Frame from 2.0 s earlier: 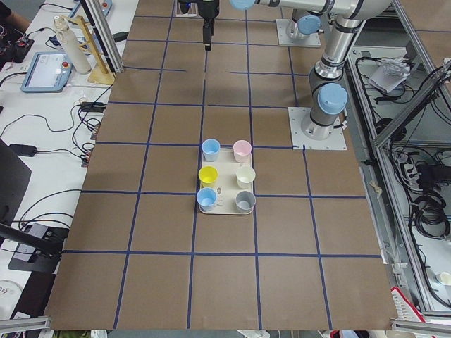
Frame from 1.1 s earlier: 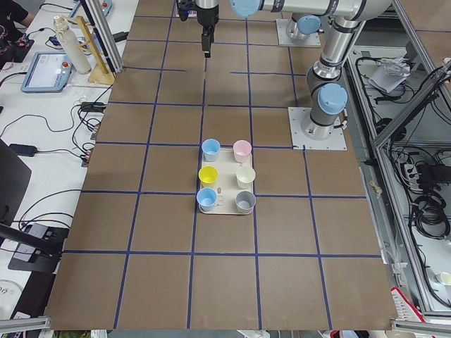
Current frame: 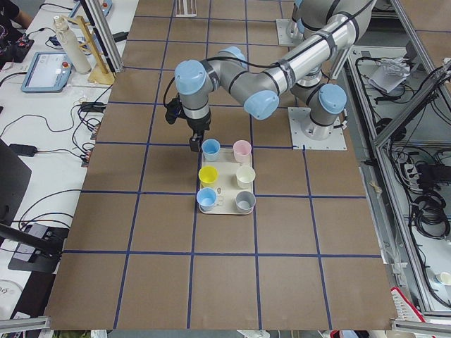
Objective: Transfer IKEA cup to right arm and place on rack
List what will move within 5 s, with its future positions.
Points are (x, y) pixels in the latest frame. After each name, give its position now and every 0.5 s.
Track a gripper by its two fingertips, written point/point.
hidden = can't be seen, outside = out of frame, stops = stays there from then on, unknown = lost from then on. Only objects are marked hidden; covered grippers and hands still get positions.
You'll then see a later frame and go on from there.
robot's left gripper: (199, 157)/(206, 136) (196, 183)/(202, 163) (200, 187)/(205, 166) (200, 189)/(205, 169) (203, 189)/(208, 171) (204, 188)/(209, 171) (203, 188)/(209, 172) (201, 187)/(209, 172) (197, 185)/(206, 171) (198, 186)/(207, 172) (200, 185)/(206, 175)
robot's right gripper: outside outside outside outside outside/(236, 1) outside stops

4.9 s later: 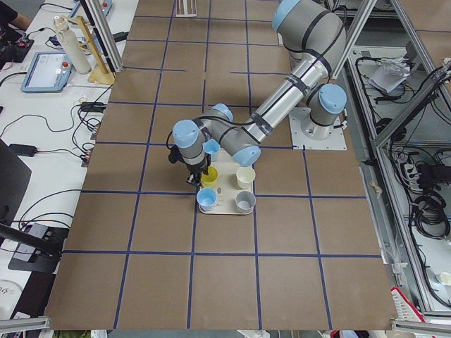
yellow plastic cup: (208, 177) (208, 168) (208, 158) (209, 143) hidden hidden hidden hidden hidden hidden hidden
robot's left gripper: (200, 185)/(206, 174) (203, 180)/(203, 179) (203, 176)/(203, 175) (204, 155)/(204, 154) (203, 104)/(203, 103) (206, 51)/(206, 50) (215, 16)/(215, 16) outside outside outside outside

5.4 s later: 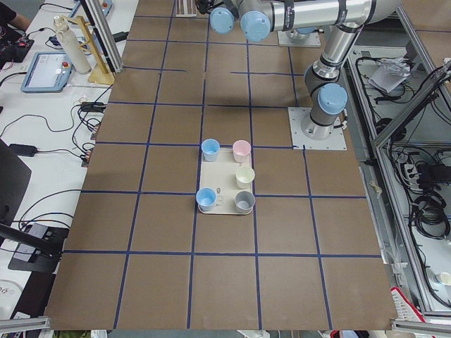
robot's left gripper: outside outside outside outside outside (225, 17)/outside (217, 51)/(215, 29) (211, 60)/(212, 44) (214, 48)/(216, 35) (219, 58)/(219, 43) (216, 58)/(216, 43)

